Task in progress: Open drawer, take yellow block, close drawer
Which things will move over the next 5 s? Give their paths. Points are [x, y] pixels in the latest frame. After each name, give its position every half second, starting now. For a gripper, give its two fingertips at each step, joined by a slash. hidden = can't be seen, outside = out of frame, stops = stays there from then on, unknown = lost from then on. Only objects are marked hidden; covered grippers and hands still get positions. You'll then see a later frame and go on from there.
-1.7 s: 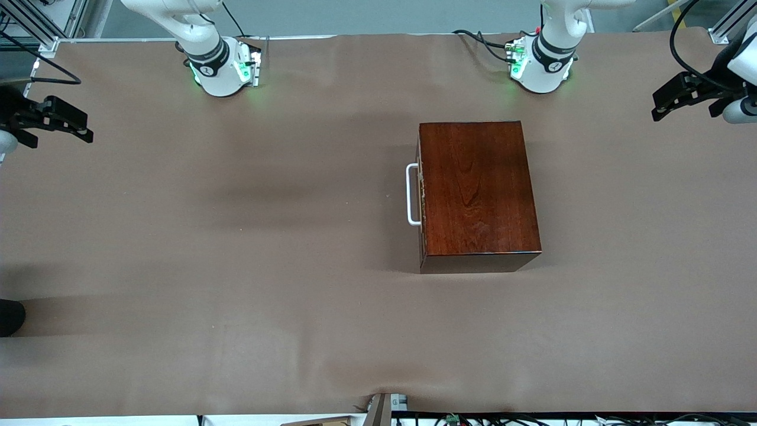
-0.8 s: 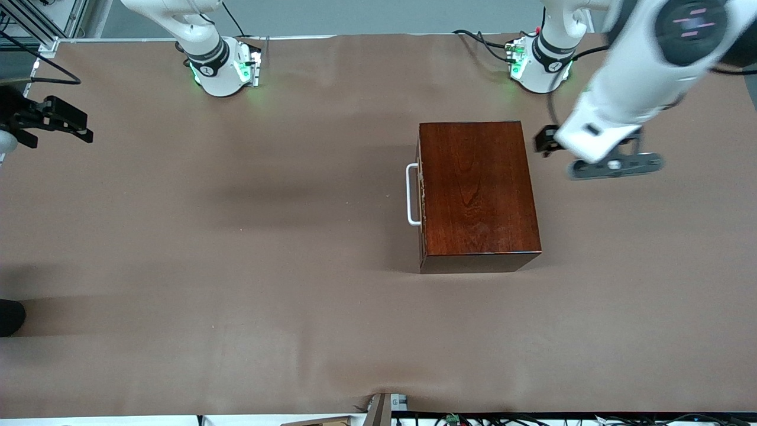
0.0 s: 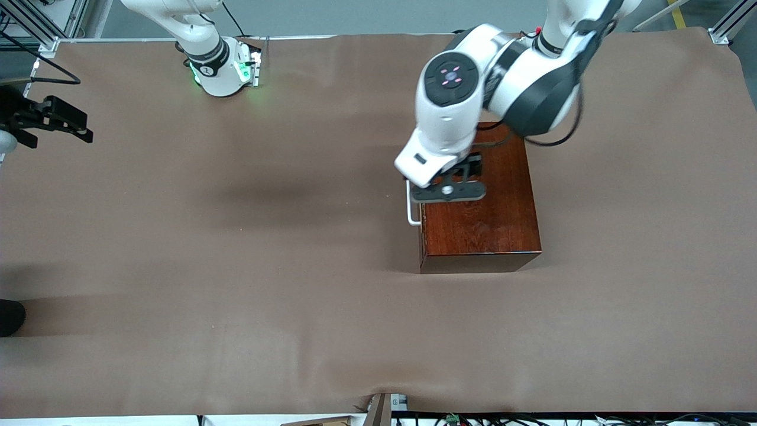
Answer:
wooden drawer with white handle: [464, 195] [464, 195] [464, 195] [464, 195] [464, 195] [459, 195] [452, 195] [443, 195] [434, 195] [428, 196] [422, 196]
yellow block: hidden hidden hidden hidden hidden hidden hidden [421, 185] [411, 185] [406, 185] [401, 185]
robot's left gripper: [418, 183]/[460, 180] [383, 197]/[420, 192] [371, 197]/[404, 193] [376, 194]/[407, 189] [382, 197]/[413, 192] [379, 200]/[410, 193] [370, 202]/[401, 194] [359, 203]/[390, 193] [347, 203]/[379, 193] [342, 206]/[373, 194] [337, 206]/[368, 194]
robot's right gripper: [39, 143]/[90, 138] [39, 143]/[90, 138] [35, 144]/[86, 139] [21, 146]/[73, 143] [23, 146]/[75, 143] [19, 145]/[71, 143] [10, 146]/[60, 146] [15, 147]/[65, 147] stops

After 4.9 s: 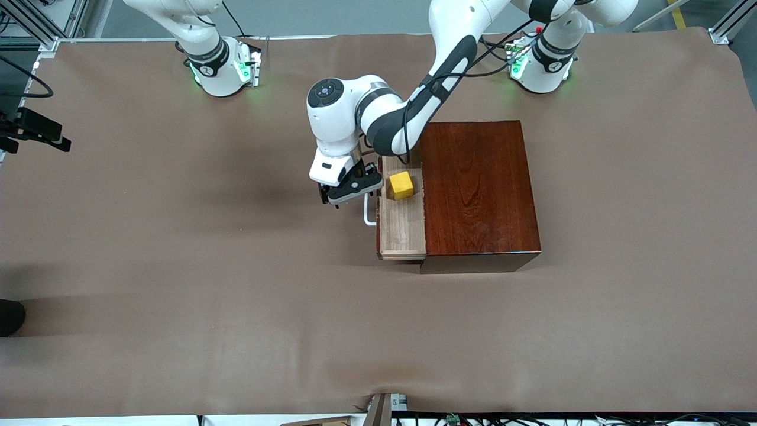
robot's left gripper: [337, 206]/[368, 194] [333, 205]/[365, 194] [334, 204]/[365, 192] [332, 192]/[364, 178] [366, 171]/[402, 151] [465, 165]/[508, 141] [628, 155]/[681, 136] [714, 142]/outside [685, 147]/[738, 137] [653, 134]/[703, 130] [649, 130]/[701, 130]
robot's right gripper: [19, 148]/[68, 147] [19, 149]/[68, 147] [20, 154]/[68, 153] [25, 160]/[73, 159] [47, 157]/[92, 163] [104, 150]/[147, 163] [149, 153]/[186, 172] [241, 149]/[270, 176] [295, 151]/[319, 180] [337, 162]/[355, 193] [369, 168]/[377, 201]

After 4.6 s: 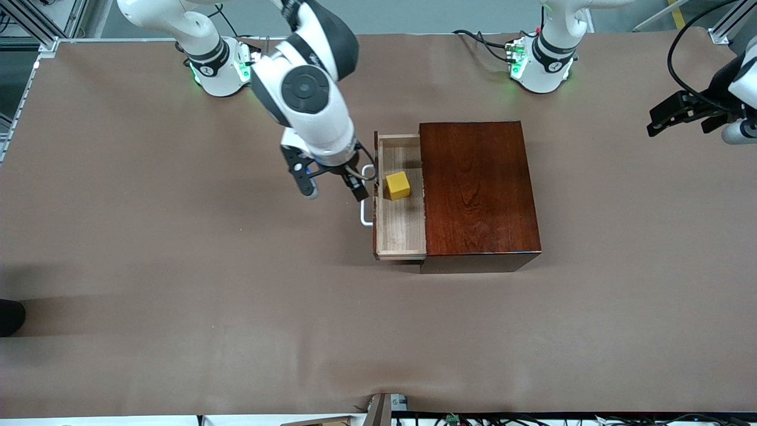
yellow block: [397, 185] [397, 185] [397, 185] [397, 185] [397, 187] [392, 192] [379, 201] [348, 209] [299, 219] [244, 227] [199, 233]
robot's left gripper: [651, 132]/[702, 129] [649, 129]/[702, 131] [649, 128]/[702, 129] [645, 128]/[696, 130] [649, 126]/[700, 127] [650, 120]/[701, 121] [624, 120]/[676, 124] [555, 123]/[604, 125] [464, 143]/[507, 137] [385, 168]/[421, 154] [342, 191]/[371, 172]
robot's right gripper: [344, 162]/[361, 194] [373, 170]/[380, 203] [382, 173]/[387, 206] [386, 170]/[391, 202] [390, 175]/[395, 200] [387, 183]/[389, 202] [376, 190]/[378, 210] [342, 199]/[347, 220] [291, 208]/[301, 228] [223, 228]/[239, 244] [183, 230]/[202, 241]

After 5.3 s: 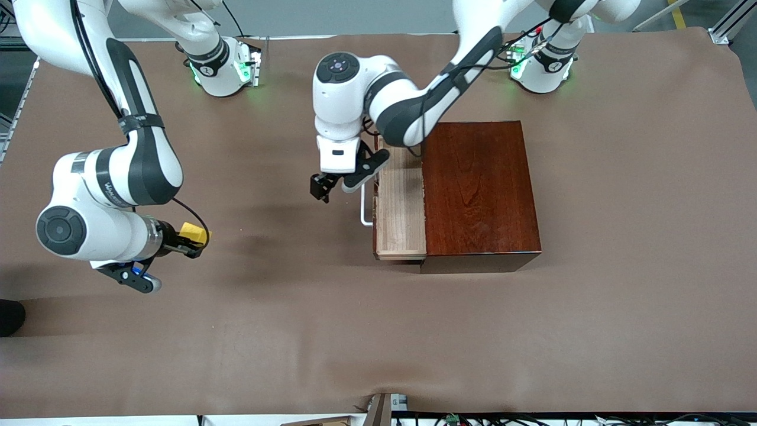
wooden drawer with white handle: [419, 196] [419, 196] [422, 196] [452, 195] [464, 195] stops
yellow block: [193, 237] [174, 235] [163, 230] stops
robot's left gripper: [326, 200]/[352, 179] [328, 210]/[351, 190] [337, 210]/[359, 188] [373, 209]/[391, 182] [391, 203]/[406, 175] [388, 201]/[404, 173] [385, 193]/[407, 164] [434, 191]/[461, 159] [493, 179]/[523, 146] [583, 156]/[622, 126] [639, 137]/[689, 118]
robot's right gripper: [179, 237]/[198, 246] [158, 238]/[177, 241] [148, 233]/[166, 234] [152, 232]/[169, 233] [147, 232]/[171, 234] [131, 233]/[162, 234] [91, 234]/[129, 233] [60, 198]/[105, 195] [32, 154]/[85, 149] [45, 139]/[97, 134] [40, 141]/[93, 135]

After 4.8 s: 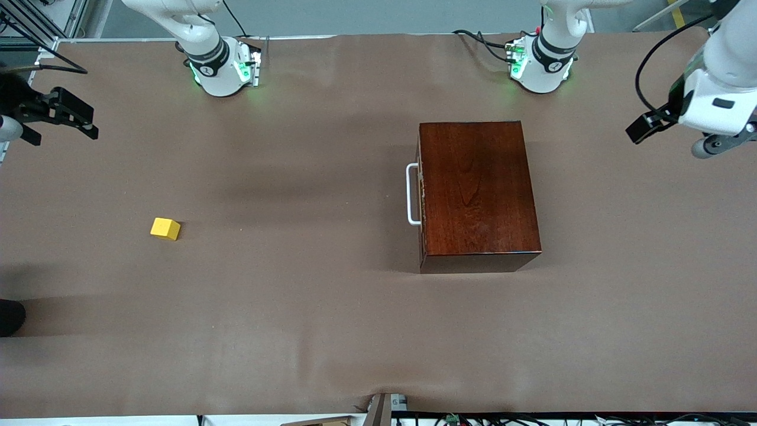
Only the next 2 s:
robot's left gripper: [637, 139]/[684, 118] [641, 130]/[696, 121] [646, 130]/[700, 130] [647, 132]/[701, 133] [641, 134]/[694, 136]

